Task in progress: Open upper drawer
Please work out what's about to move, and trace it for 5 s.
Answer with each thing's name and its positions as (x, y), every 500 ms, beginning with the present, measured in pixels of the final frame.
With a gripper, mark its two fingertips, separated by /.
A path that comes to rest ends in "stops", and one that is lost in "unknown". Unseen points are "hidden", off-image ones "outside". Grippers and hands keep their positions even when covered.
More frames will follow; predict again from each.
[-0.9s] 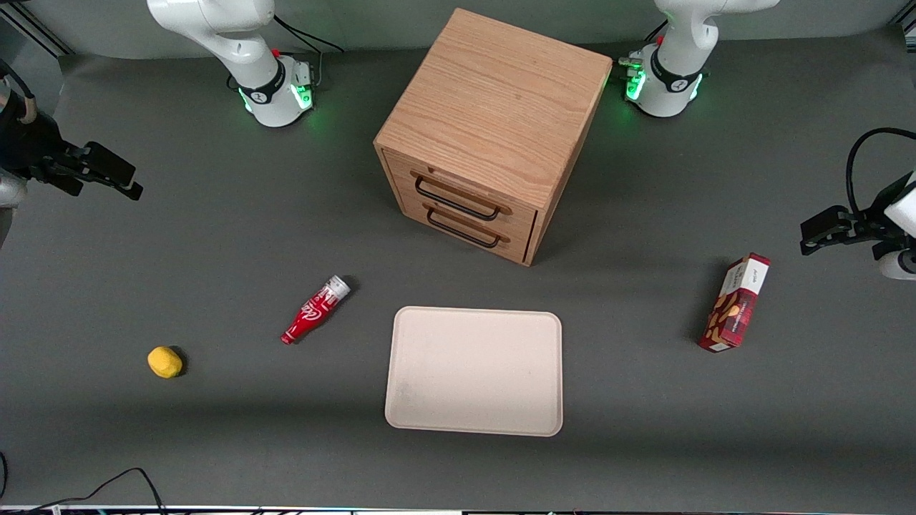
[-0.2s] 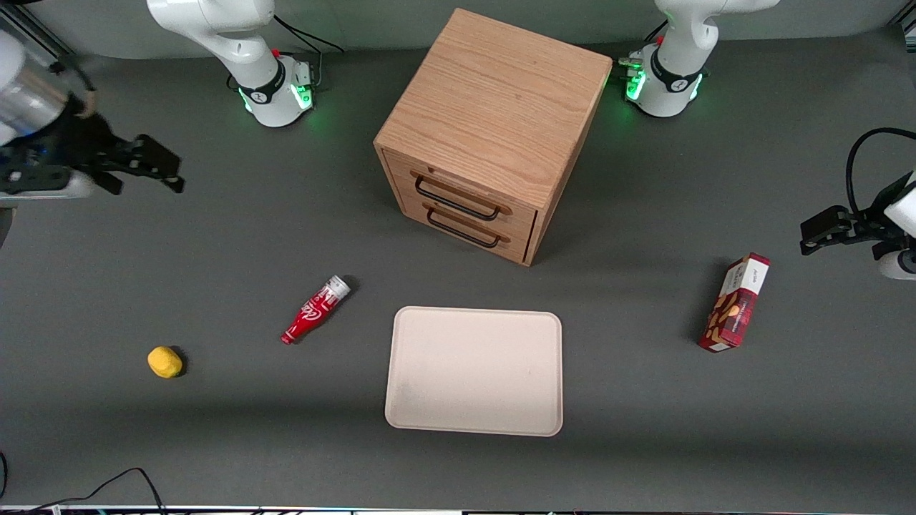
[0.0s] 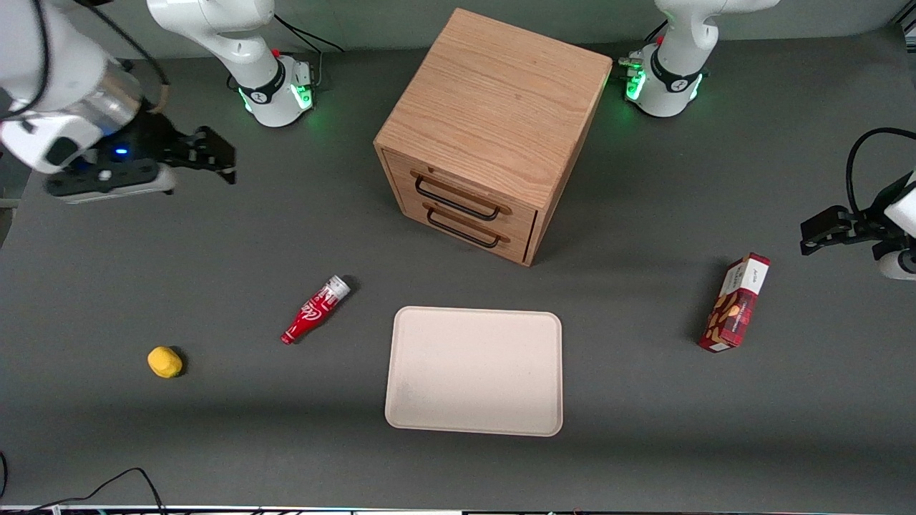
upper wooden drawer with black handle: (488, 139) (488, 139) (488, 139) (488, 139) (488, 139) (488, 139) (488, 139) (485, 146) (474, 166) (458, 197) (449, 216)
gripper: (171, 190)/(228, 180) (270, 209)/(321, 190) (369, 224)/(412, 197) (420, 220)/(455, 190) (421, 222)/(453, 190) (421, 222)/(453, 190) (421, 231)/(451, 199) (417, 241)/(447, 209) (401, 265)/(433, 232) (367, 298)/(401, 265) (350, 320)/(384, 287)

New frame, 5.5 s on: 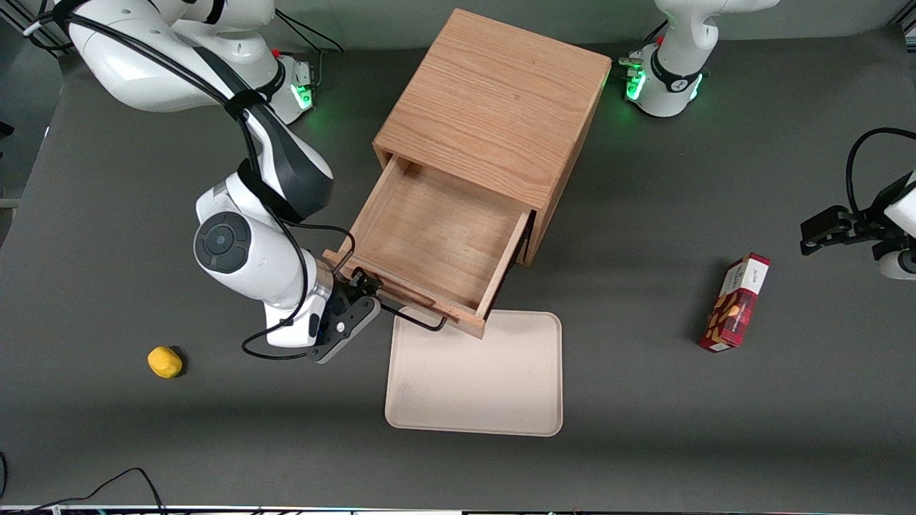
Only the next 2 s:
gripper: (342, 335)/(377, 302) (338, 339)/(373, 306) (322, 305)/(364, 280) (142, 236)/(201, 224) (20, 203)/(81, 206)

